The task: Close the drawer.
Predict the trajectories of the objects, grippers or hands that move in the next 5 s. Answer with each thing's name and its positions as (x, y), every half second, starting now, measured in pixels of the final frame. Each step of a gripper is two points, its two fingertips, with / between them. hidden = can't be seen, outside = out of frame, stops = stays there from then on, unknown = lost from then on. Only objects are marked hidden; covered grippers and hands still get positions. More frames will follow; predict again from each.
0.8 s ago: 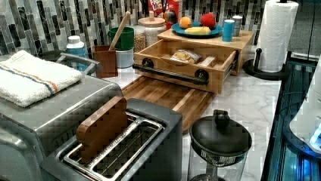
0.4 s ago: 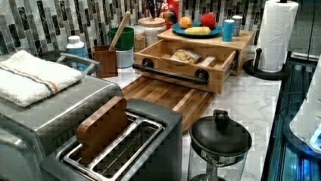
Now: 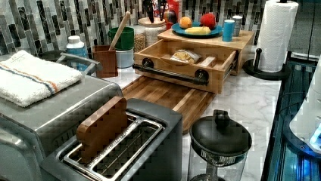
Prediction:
wooden drawer with black handle: (185, 65) (185, 65) (185, 65) (185, 65) (185, 65) (185, 65) (185, 65) (187, 62) (192, 59) (199, 54) (201, 53)
black robot gripper: (152, 23)/(161, 21) (139, 33)/(153, 29) (133, 45)/(145, 40) (142, 62)/(147, 58) (151, 80)/(153, 78) (164, 93)/(165, 91) (172, 93)/(174, 91) (176, 88)/(177, 87) (180, 81)/(181, 80) (188, 70)/(189, 68) (189, 66)/(190, 66)

